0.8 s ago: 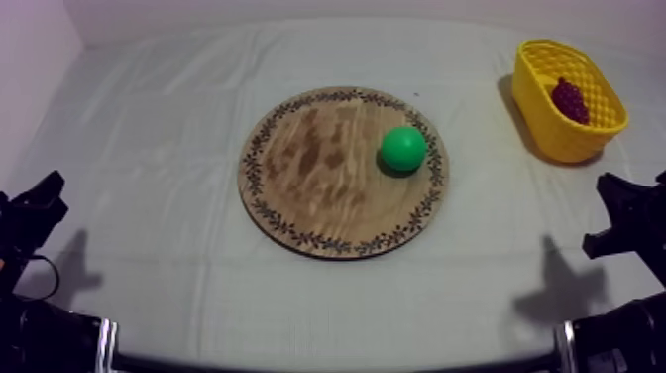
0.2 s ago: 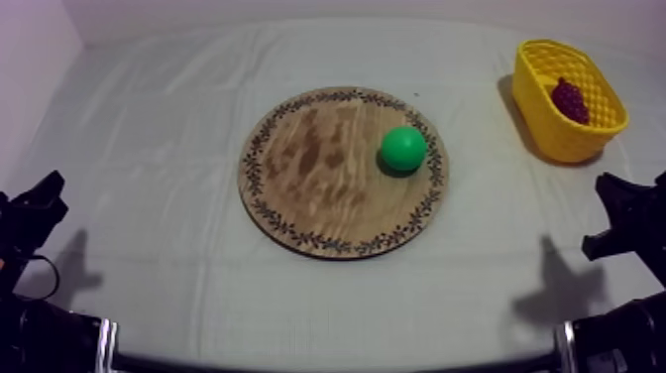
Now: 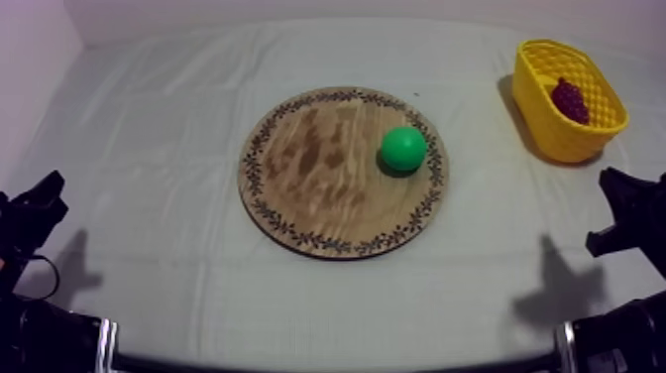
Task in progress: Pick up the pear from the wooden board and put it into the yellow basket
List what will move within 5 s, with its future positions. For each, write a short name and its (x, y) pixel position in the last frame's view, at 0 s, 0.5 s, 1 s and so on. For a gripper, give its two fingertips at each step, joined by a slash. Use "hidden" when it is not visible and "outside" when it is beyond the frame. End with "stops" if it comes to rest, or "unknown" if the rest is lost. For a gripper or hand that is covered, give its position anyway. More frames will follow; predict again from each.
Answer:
green toy pear: (404, 149) (404, 149) (404, 149) (404, 149) (404, 149) (404, 149) (404, 149) (404, 149) (404, 149) (404, 149) (414, 133)
robot's right gripper: (608, 178)/(609, 177) (617, 125)/(618, 124) (571, 35)/(572, 35) (488, 22)/(489, 21) (432, 52)/(434, 52) (419, 85)/(420, 84) (384, 101)/(453, 78) (385, 138)/(450, 115) (377, 152)/(438, 132) (380, 157)/(431, 140) (393, 140)/(435, 126)

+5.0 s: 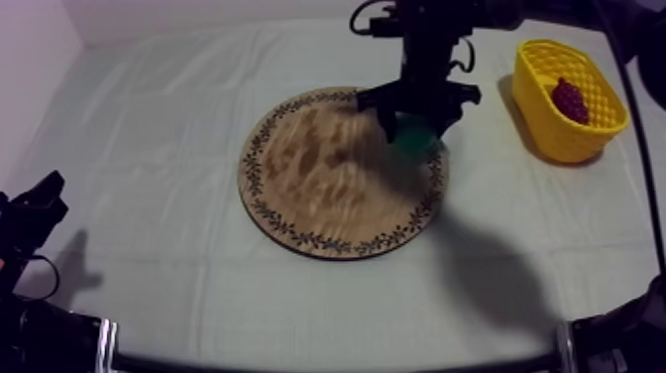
green toy pear: (414, 133) (478, 36) (561, 5) (592, 56) (576, 91) (563, 120) stops
robot's right gripper: (393, 140)/(435, 126) (451, 46)/(496, 36) (539, 6)/(580, 1) (571, 55)/(609, 51) (552, 89)/(591, 85) (547, 90)/(595, 87) (578, 66)/(621, 66) (604, 79)/(645, 76) (609, 146)/(645, 139) (614, 180)/(617, 180) (611, 183)/(614, 182)

